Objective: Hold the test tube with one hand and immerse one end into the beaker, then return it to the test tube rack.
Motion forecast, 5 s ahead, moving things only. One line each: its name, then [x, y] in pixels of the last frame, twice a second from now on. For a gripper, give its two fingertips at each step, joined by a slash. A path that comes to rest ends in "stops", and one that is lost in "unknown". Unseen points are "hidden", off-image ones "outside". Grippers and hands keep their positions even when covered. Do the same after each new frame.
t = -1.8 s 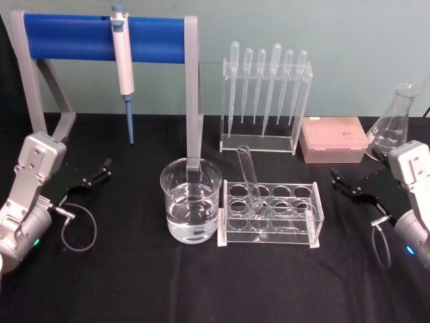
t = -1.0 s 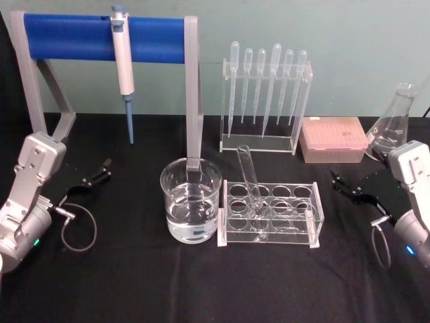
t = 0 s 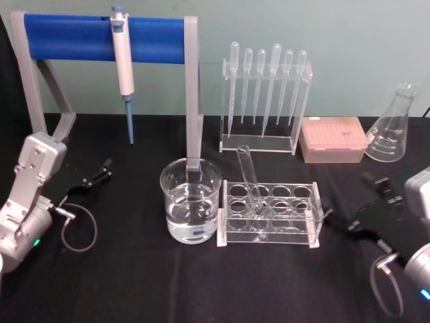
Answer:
clear glass test tube: [253, 192] [253, 192] [253, 192] [255, 189] [261, 173] [267, 156] [271, 151] stops
robot's right gripper: [320, 207]/[359, 181] [257, 210]/[284, 176] [237, 202]/[259, 168] [239, 192]/[252, 173] [245, 183]/[251, 175] [260, 148]/[267, 140] [264, 144]/[271, 137] stops

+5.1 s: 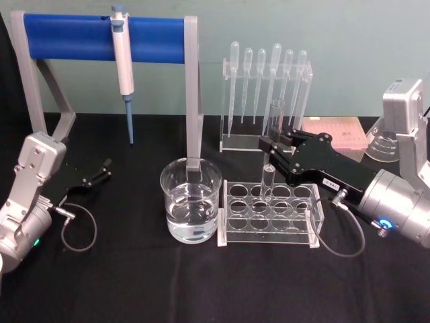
clear glass test tube: [271, 151] [271, 151] [271, 151] [271, 151] [249, 146] [213, 137] [189, 139] [191, 156] [193, 167] stops
robot's right gripper: [263, 144]/[270, 137] [263, 144]/[270, 137] [263, 144]/[270, 137] [263, 144]/[270, 137] [250, 139]/[257, 132] [190, 122]/[199, 113] [178, 136]/[187, 129] [182, 152]/[191, 146] [183, 159]/[191, 152] stops

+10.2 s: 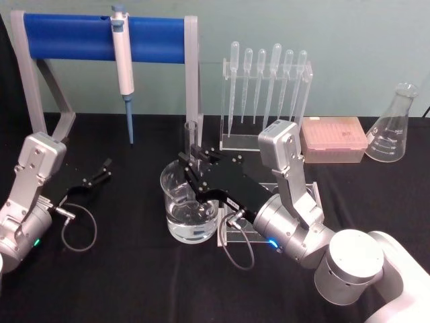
clear glass test tube: [191, 169] [191, 169] [191, 169] [191, 169] [191, 169] [191, 169] [191, 169] [191, 169] [191, 169] [191, 161] [190, 141]
robot's right gripper: [183, 159]/[191, 153] [183, 159]/[191, 153] [183, 159]/[191, 153] [183, 159]/[191, 153] [183, 159]/[191, 153] [183, 159]/[191, 153] [183, 159]/[191, 153] [183, 159]/[191, 153] [183, 159]/[191, 153] [183, 159]/[191, 153] [180, 144]/[189, 137]

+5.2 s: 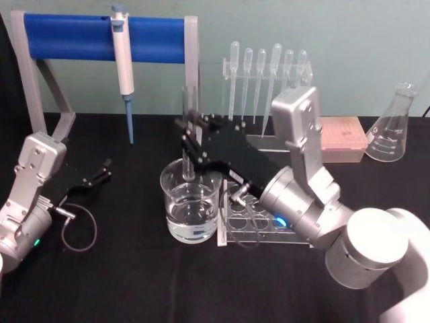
clear glass test tube: [189, 133] [230, 106] [271, 146] [269, 158] [266, 169] [262, 178] [256, 185] [255, 189] stops
robot's right gripper: [179, 125]/[189, 117] [222, 99]/[233, 91] [264, 136]/[274, 130] [261, 155]/[271, 150] [260, 161]/[269, 155] [251, 172]/[260, 166] [246, 176]/[254, 169] [240, 178]/[253, 168] [245, 184]/[277, 163] [320, 188]/[366, 171] [346, 184]/[392, 173]

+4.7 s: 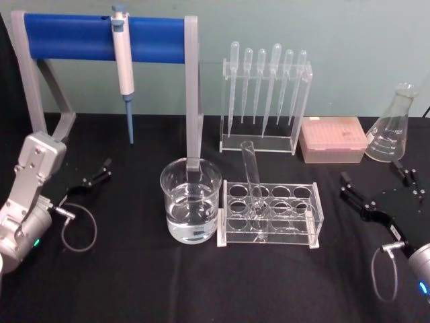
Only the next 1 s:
robot's right gripper: [343, 180]/[390, 166] [344, 191]/[388, 181] [345, 190]/[390, 179]

